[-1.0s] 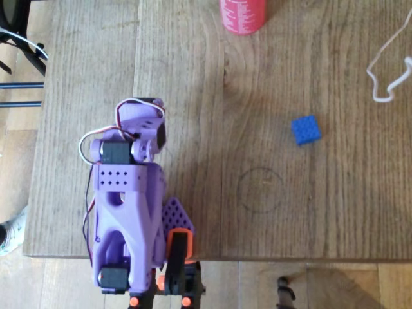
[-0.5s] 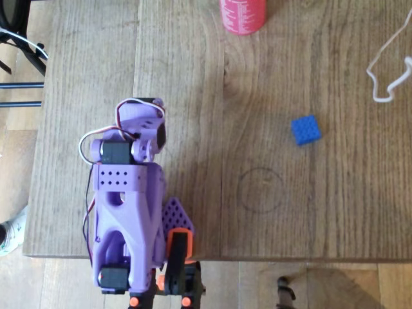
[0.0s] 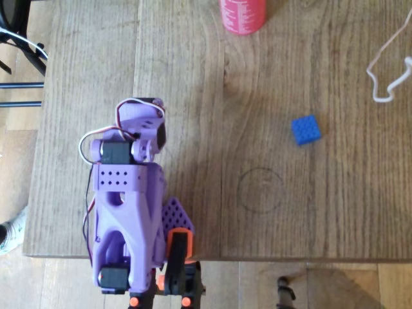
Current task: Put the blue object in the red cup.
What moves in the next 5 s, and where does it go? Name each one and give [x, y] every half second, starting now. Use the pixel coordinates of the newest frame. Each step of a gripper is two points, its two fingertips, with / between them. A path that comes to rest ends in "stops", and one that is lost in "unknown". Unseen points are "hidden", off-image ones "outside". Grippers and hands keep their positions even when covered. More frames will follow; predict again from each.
purple robot gripper: [154, 124]/[154, 118] [154, 124]/[154, 118] [152, 124]/[152, 118] [154, 115]/[154, 110] [165, 94]/[167, 89] [257, 73]/[261, 69] [293, 106]/[298, 102] [294, 109]/[304, 103] [296, 112]/[311, 103] [294, 123]/[328, 105] [292, 133]/[331, 112]

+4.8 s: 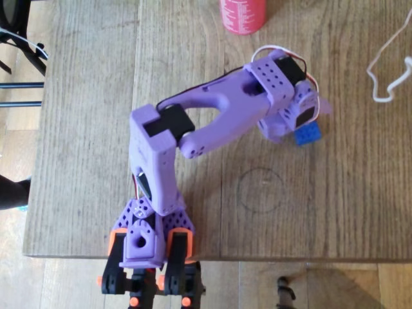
blue toy brick: [306, 130] [306, 130] [315, 126] [322, 123] hidden hidden hidden hidden hidden hidden hidden
purple robot gripper: [291, 132]/[330, 111] [292, 135]/[332, 113] [302, 131]/[333, 115] [309, 128]/[333, 117] outside outside outside outside outside outside [77, 14]/[75, 5]

